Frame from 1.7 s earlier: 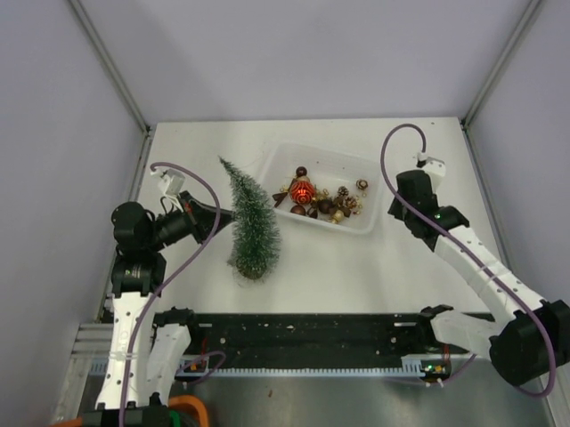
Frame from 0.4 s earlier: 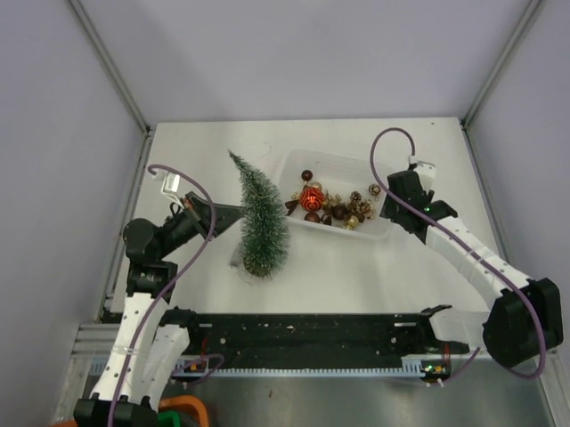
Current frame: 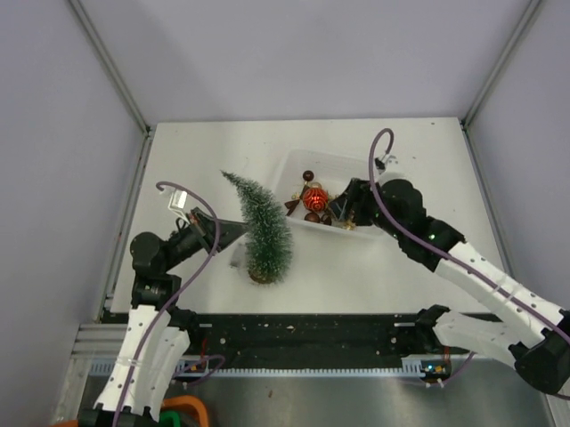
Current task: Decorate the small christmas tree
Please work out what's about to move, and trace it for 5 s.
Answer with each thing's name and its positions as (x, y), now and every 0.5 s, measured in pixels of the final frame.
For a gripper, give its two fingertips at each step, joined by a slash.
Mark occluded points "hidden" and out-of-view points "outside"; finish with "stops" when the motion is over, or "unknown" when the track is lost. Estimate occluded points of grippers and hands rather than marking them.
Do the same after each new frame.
small green christmas tree: (264, 228) (253, 232) (249, 235) (256, 233) stops
white-tipped pine cone: hidden (355, 197) (355, 197) (355, 197) hidden hidden hidden hidden hidden hidden (317, 198)
robot's left gripper: (248, 225)/(248, 225) (243, 234)/(243, 234) (241, 238)/(241, 238) (241, 235)/(241, 235) stops
robot's right gripper: (330, 203)/(349, 204) (279, 236)/(293, 235) (272, 240)/(278, 240) (292, 231)/(292, 231) (302, 240)/(309, 240) (328, 185)/(346, 190) (345, 187)/(363, 190) (348, 194)/(367, 194) (354, 194)/(361, 194) (351, 178)/(358, 179) (319, 189)/(323, 189)

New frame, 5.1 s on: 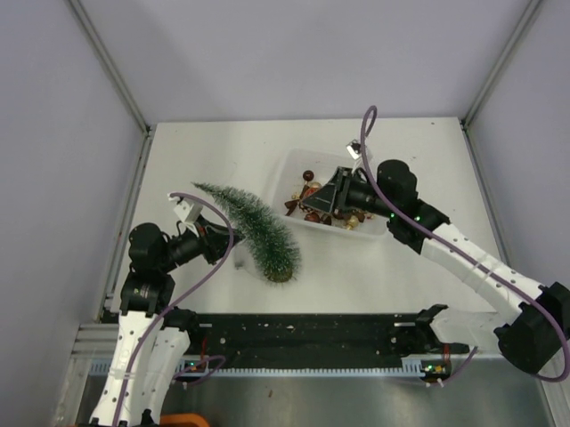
white-tipped pine cone: (305, 206) (285, 215) (280, 204) (279, 213) (282, 220) (283, 220) (279, 217) (282, 214) (284, 221) (283, 220) (283, 212)
robot's right gripper: (303, 201)/(307, 200) (282, 212)/(285, 211) (277, 197)/(280, 196) (272, 201)/(275, 201) (285, 212)/(288, 212) (283, 216)/(287, 216) (279, 211)/(282, 210) (282, 206)/(286, 206) (284, 216)/(288, 216) (286, 216)/(290, 215) (280, 205)/(284, 205)

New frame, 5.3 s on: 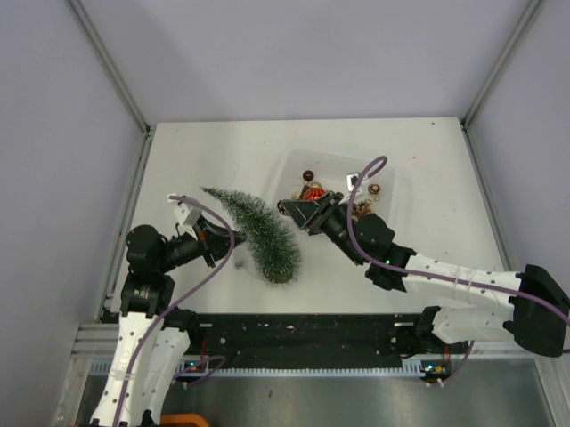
white-tipped pine cone: (283, 208) (286, 221) (281, 223) (284, 228) (289, 228) (283, 214) (281, 215) (274, 222) (273, 222) (278, 217) (282, 220)
robot's right gripper: (284, 202)/(288, 202) (286, 216)/(291, 216) (283, 216)/(287, 216) (281, 220)/(285, 220) (291, 226)/(295, 227) (284, 208)/(288, 208) (282, 209)/(286, 209) (280, 211)/(284, 211) (269, 216)/(275, 215) (279, 210)/(286, 210) (281, 213)/(288, 213)

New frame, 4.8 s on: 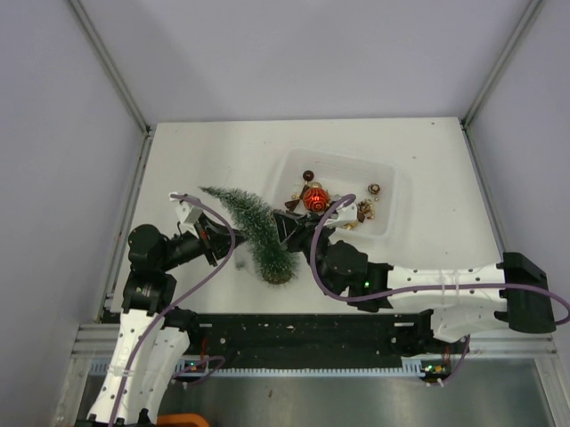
white-tipped pine cone: (278, 218) (287, 223) (285, 225) (276, 225) (273, 217) (275, 209) (272, 212) (278, 222) (278, 227) (279, 232) (281, 232)
robot's right gripper: (277, 211)/(284, 211) (288, 217)/(294, 218) (287, 220)/(293, 220) (275, 219)/(281, 219) (274, 209)/(280, 208) (277, 202)/(283, 202) (273, 206)/(278, 206) (282, 219)/(287, 219) (272, 219)/(277, 219) (283, 223)/(296, 223) (303, 213)/(319, 215)

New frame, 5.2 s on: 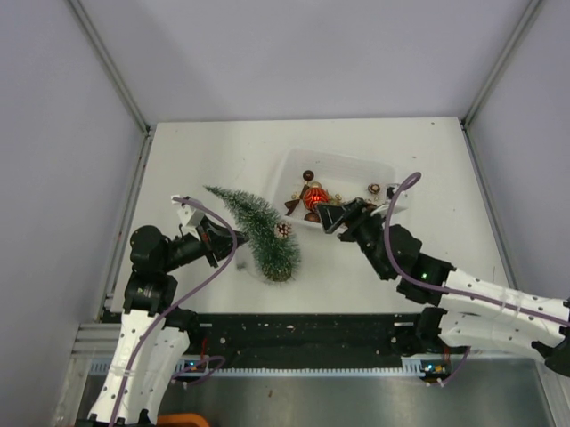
white-tipped pine cone: hidden (364, 207) (364, 207) (364, 207) hidden hidden (347, 183) (332, 193) (308, 208) (301, 209) (290, 223)
robot's right gripper: (320, 203)/(338, 206) (359, 175)/(381, 185) (354, 192)/(374, 200) (356, 205)/(374, 211) (357, 203)/(370, 207) (360, 188)/(368, 190) (350, 176)/(357, 178) (331, 181)/(337, 182) (306, 207)/(309, 208) (302, 205)/(304, 205) (288, 216)/(290, 216)

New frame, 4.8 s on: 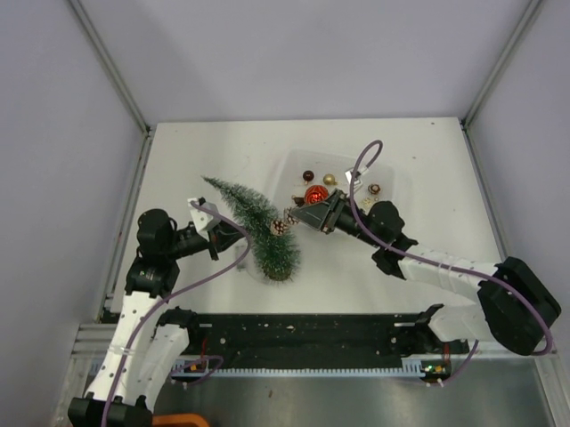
white-tipped pine cone: (292, 217) (285, 238) (289, 247) (309, 233) (311, 201) (299, 199) (290, 200) (286, 198) (289, 199) (291, 201) (291, 210)
robot's right gripper: (291, 212)/(293, 212) (288, 234)/(290, 235) (275, 252)/(277, 252) (303, 236)/(306, 235) (308, 195)/(312, 194) (301, 196)/(303, 194) (288, 196)/(290, 194) (285, 196)/(287, 195) (295, 206)/(297, 205) (288, 193)/(290, 192) (289, 206)/(292, 205)

